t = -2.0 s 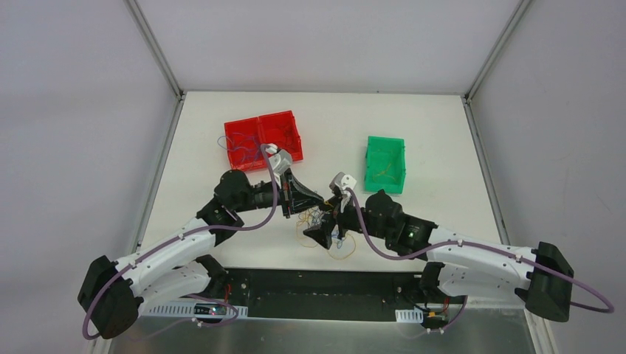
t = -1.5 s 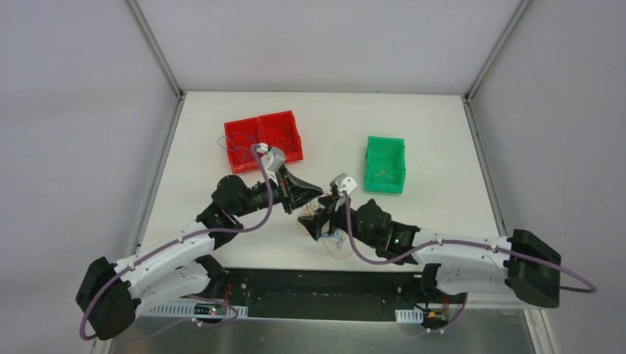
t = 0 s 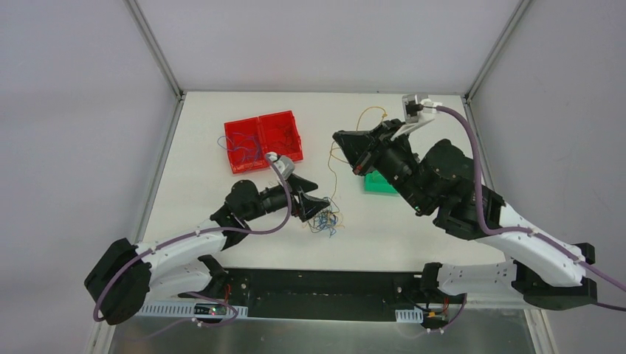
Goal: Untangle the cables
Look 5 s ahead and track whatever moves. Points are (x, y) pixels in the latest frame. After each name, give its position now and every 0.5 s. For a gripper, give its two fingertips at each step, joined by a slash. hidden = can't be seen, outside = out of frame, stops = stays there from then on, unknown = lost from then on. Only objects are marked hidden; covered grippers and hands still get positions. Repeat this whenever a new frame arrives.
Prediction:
long yellow cable: (347, 152) (351, 141) (349, 140) (347, 143) (344, 172) (341, 194) (340, 192) (345, 185) (354, 168) (356, 153) (360, 147)
short yellow cable: (322, 217) (319, 216) (320, 215) (320, 215) (314, 212) (311, 212) (311, 214) (313, 210) (314, 205) (313, 207) (312, 213)
blue cable: (327, 222) (328, 225) (331, 227) (328, 227) (320, 224) (314, 224) (314, 226) (318, 223) (327, 213) (331, 213) (332, 225)
robot's left gripper: (318, 184)/(329, 200) (330, 191)/(336, 204) (341, 199)/(343, 219) (351, 209)/(352, 209) (311, 182)/(312, 183) (319, 194)/(319, 194) (327, 199)/(327, 199) (328, 195)/(331, 203) (311, 183)/(324, 207) (319, 189)/(333, 211) (329, 190)/(339, 207)
robot's right gripper: (337, 133)/(337, 133) (345, 110)/(345, 110) (343, 110)/(343, 110) (336, 112)/(336, 112) (351, 174)/(351, 174) (323, 212)/(323, 211) (314, 214)/(319, 209) (318, 209)/(318, 209) (352, 177)/(352, 177) (358, 162)/(358, 162) (361, 158)/(361, 158)

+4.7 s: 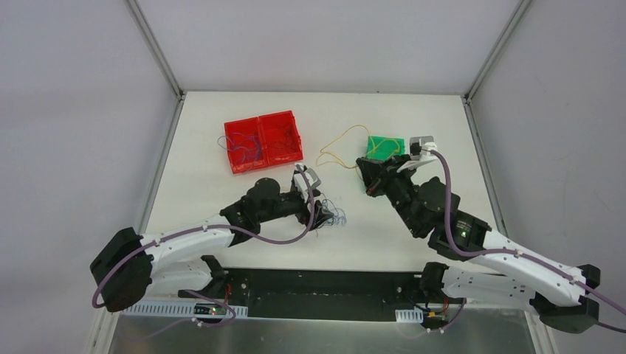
long yellow cable: (356, 149) (365, 148) (387, 157) (385, 164) stops
blue cable: (332, 215) (331, 229) (331, 227) (331, 227) (331, 227) (331, 227) (331, 227) (331, 227) (331, 227) (331, 228) (327, 222)
robot's left gripper: (322, 192)/(334, 213) (314, 177)/(330, 193) (290, 171)/(311, 183) (287, 173)/(309, 185) (286, 174)/(308, 186) (286, 174)/(308, 186) (287, 176)/(309, 188) (288, 176)/(310, 188) (297, 176)/(320, 190) (312, 192)/(330, 205) (321, 212)/(321, 212)
robot's right gripper: (359, 158)/(359, 158) (372, 152)/(372, 152) (402, 146)/(402, 146) (386, 154)/(386, 154) (384, 169)/(385, 169) (374, 157)/(388, 162) (373, 153)/(393, 160) (387, 159)/(387, 159) (375, 159)/(394, 168) (368, 157)/(392, 166) (366, 158)/(388, 165)

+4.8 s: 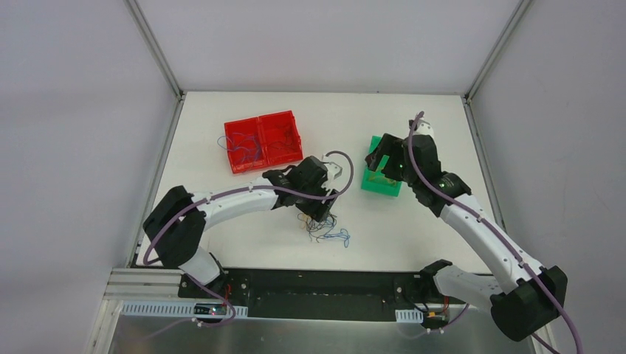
short yellow cable: (309, 212) (312, 206) (314, 203) (317, 210) (324, 219) (320, 218) (319, 214) (360, 205) (352, 201) (335, 199) (336, 196)
blue cable: (331, 229) (323, 214) (319, 206) (323, 214) (328, 225) (321, 222) (318, 212) (348, 194) (342, 186) (330, 177) (338, 159)
black cable: (321, 222) (318, 212) (317, 207) (321, 215) (326, 227) (324, 229) (324, 226) (356, 210) (350, 201) (334, 190) (335, 172)
robot's left gripper: (313, 206)/(328, 216) (312, 202)/(312, 202) (307, 191)/(307, 192) (321, 206)/(321, 206) (327, 213)/(327, 214) (314, 203)/(314, 203) (296, 186)/(297, 187) (279, 179)/(295, 185) (303, 187)/(317, 206) (301, 185)/(317, 202) (295, 181)/(313, 197)
robot's right gripper: (367, 158)/(391, 165) (353, 175)/(371, 179) (312, 216)/(328, 205) (318, 209)/(334, 195) (317, 226)/(325, 212) (317, 226)/(326, 211) (334, 200)/(334, 200) (350, 173)/(350, 173) (332, 167)/(332, 167) (336, 156)/(336, 156) (349, 126)/(349, 126)

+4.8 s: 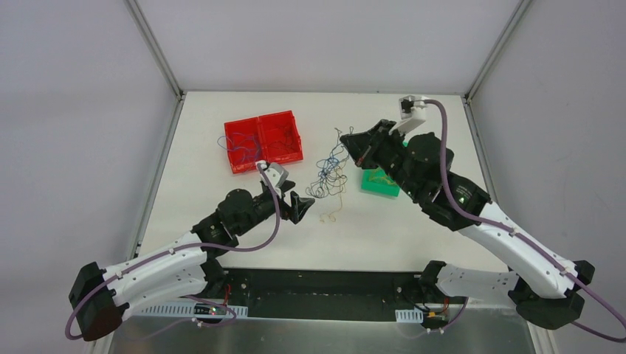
short yellow cable: (335, 198) (344, 190) (360, 180) (356, 193) (359, 186) (352, 184) (309, 172) (273, 176) (282, 195) (290, 210) (299, 207)
blue cable: (332, 163) (346, 151) (354, 141) (355, 138) (366, 133) (376, 133) (381, 143) (342, 164) (322, 186) (314, 206) (316, 215)
black cable: (330, 174) (343, 164) (351, 147) (354, 147) (363, 143) (372, 145) (386, 158) (355, 186) (335, 203) (327, 216) (326, 223)
robot's left gripper: (296, 182)/(314, 198) (298, 183)/(315, 199) (320, 183)/(337, 201) (341, 164)/(359, 180) (360, 155)/(375, 167) (367, 163)/(367, 163) (296, 145)/(296, 145) (228, 171)/(228, 170) (268, 171)/(269, 171) (295, 190)/(295, 191) (288, 188)/(288, 188)
robot's right gripper: (343, 136)/(343, 136) (364, 103)/(364, 103) (372, 91)/(372, 91) (372, 84)/(372, 84) (379, 80)/(379, 80) (396, 79)/(396, 79) (458, 118)/(458, 118) (405, 149)/(405, 149) (324, 206)/(341, 196) (312, 214)/(327, 198) (312, 208)/(312, 208)

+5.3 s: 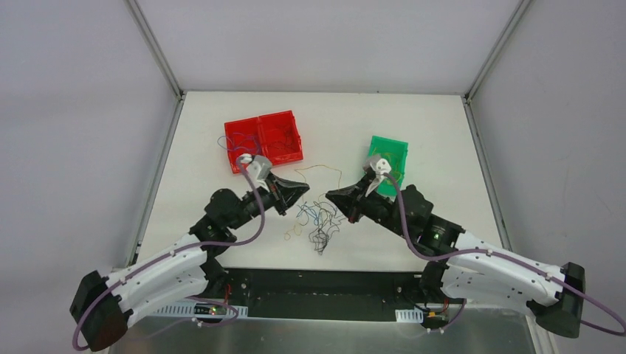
short yellow cable: (309, 194) (314, 203) (319, 206) (319, 206) (314, 205) (304, 202) (293, 198) (278, 188) (278, 179) (314, 169) (359, 156)
blue cable: (315, 214) (325, 212) (325, 213) (325, 214) (327, 212) (319, 202) (320, 205) (325, 213) (324, 220) (318, 223) (318, 223)
black cable: (322, 227) (330, 237) (330, 236) (329, 236) (326, 233) (316, 225) (312, 225) (311, 227) (307, 231) (301, 239) (301, 239)
robot's left gripper: (308, 184)/(308, 185) (320, 192)/(320, 193) (322, 192)/(324, 197) (323, 192)/(325, 197) (322, 192)/(322, 193) (308, 188)/(308, 189) (284, 180)/(285, 181) (252, 173)/(253, 173) (266, 173)/(267, 173) (309, 155)/(310, 155) (354, 151)/(355, 151)
robot's right gripper: (326, 194)/(326, 194) (327, 196)/(327, 196) (329, 196)/(329, 196) (329, 196)/(329, 196) (317, 207)/(333, 192) (308, 222)/(322, 206) (330, 189)/(330, 189) (341, 184)/(341, 184) (308, 205)/(325, 197) (376, 169)/(395, 171) (412, 168)/(426, 176)

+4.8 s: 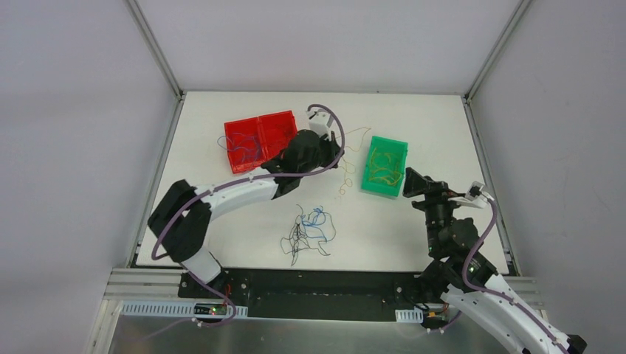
long yellow cable: (385, 168) (385, 168) (384, 171) (375, 175) (370, 176) stops
short yellow cable: (349, 159) (380, 150) (383, 163) (375, 173) (370, 175) stops
robot's left gripper: (344, 149)/(345, 150) (376, 139)/(376, 139) (382, 150)/(382, 150) (379, 162)/(380, 162) (370, 171)/(373, 172) (371, 158)/(377, 162) (356, 149)/(370, 156) (302, 189)/(327, 203) (314, 199)/(328, 209) (320, 200)/(321, 201) (315, 193)/(315, 193)
robot's right gripper: (409, 168)/(424, 176) (414, 169)/(428, 178) (421, 171)/(434, 181) (425, 171)/(437, 181) (423, 172)/(436, 183) (421, 172)/(435, 184) (411, 168)/(428, 179) (394, 168)/(414, 177) (391, 169)/(411, 178) (381, 170)/(402, 177) (332, 198)/(348, 190)

